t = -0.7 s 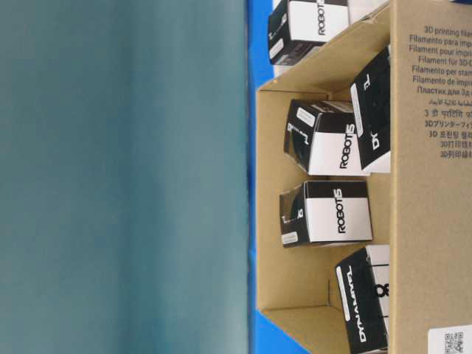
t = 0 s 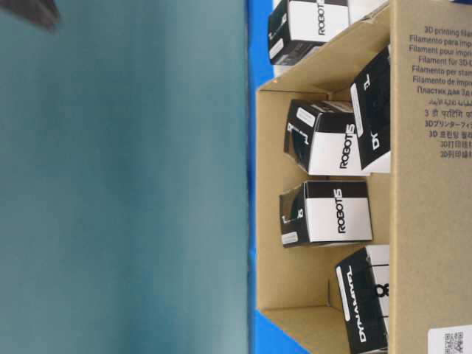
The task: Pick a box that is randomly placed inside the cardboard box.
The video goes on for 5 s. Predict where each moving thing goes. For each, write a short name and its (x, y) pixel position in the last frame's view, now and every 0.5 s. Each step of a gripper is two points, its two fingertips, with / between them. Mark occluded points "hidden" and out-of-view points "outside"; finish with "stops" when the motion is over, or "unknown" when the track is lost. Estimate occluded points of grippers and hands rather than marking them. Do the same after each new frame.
black and white ROBOTIS box: (326, 213) (326, 213) (326, 213) (326, 213) (326, 213) (326, 213) (325, 214) (263, 219) (123, 153) (174, 37) (279, 2)
black two-finger robot gripper: (59, 16)/(56, 30) (119, 86)/(115, 100) (178, 156)/(174, 169) (238, 206)/(232, 231) (291, 181)/(284, 257) (314, 180)/(312, 254) (319, 183)/(318, 250) (257, 188)/(248, 255) (113, 122)/(104, 190) (134, 31)/(137, 63) outside

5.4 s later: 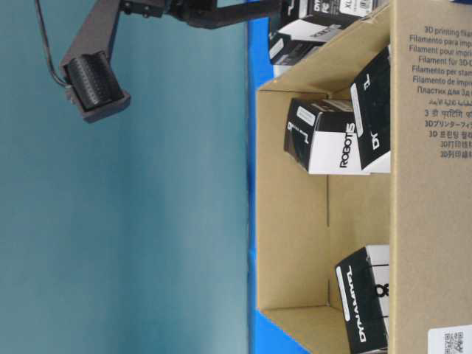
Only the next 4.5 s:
black and white ROBOTIS box: (329, 4) (347, 6) (354, 4) stops

